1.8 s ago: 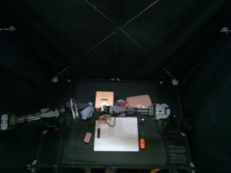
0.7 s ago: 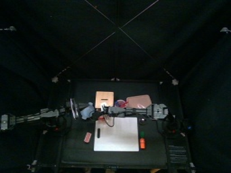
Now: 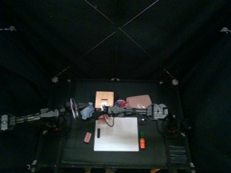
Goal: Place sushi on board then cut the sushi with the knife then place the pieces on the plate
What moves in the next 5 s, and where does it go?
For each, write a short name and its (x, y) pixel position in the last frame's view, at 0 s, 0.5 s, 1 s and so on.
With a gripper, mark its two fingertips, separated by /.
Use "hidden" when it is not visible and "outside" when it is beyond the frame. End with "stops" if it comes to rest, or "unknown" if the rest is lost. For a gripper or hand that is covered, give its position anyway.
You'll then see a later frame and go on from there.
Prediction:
dark green sushi roll: hidden hidden hidden hidden (119, 120) (119, 123) (119, 124) stops
robot's right gripper: (105, 115)/(103, 109) (105, 114)/(103, 107) (109, 118)/(107, 111) (124, 122)/(123, 115) (122, 124)/(121, 117) (121, 127)/(121, 121) (122, 132)/(122, 124) (122, 133)/(123, 125) (120, 130)/(124, 123) (119, 128)/(124, 122) (119, 127)/(124, 122)

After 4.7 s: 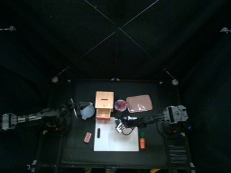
dark green sushi roll: (119, 125) (118, 125) (117, 125) (118, 126) (117, 133) stops
robot's left gripper: (88, 104)/(88, 104) (88, 104)/(88, 104) (88, 104)/(88, 104) (88, 104)/(88, 104) (88, 104)/(88, 104) (88, 104)/(88, 104) (88, 104)/(88, 104) (89, 103)/(89, 103) (92, 102)/(92, 102) stops
robot's right gripper: (119, 128)/(124, 122) (119, 128)/(124, 123) (118, 130)/(123, 126) (118, 129)/(125, 126) (117, 135)/(124, 134) (115, 135)/(123, 133) (118, 131)/(125, 127) (128, 124)/(132, 116) (133, 110)/(134, 101) (129, 106)/(129, 98) (127, 107)/(127, 99)

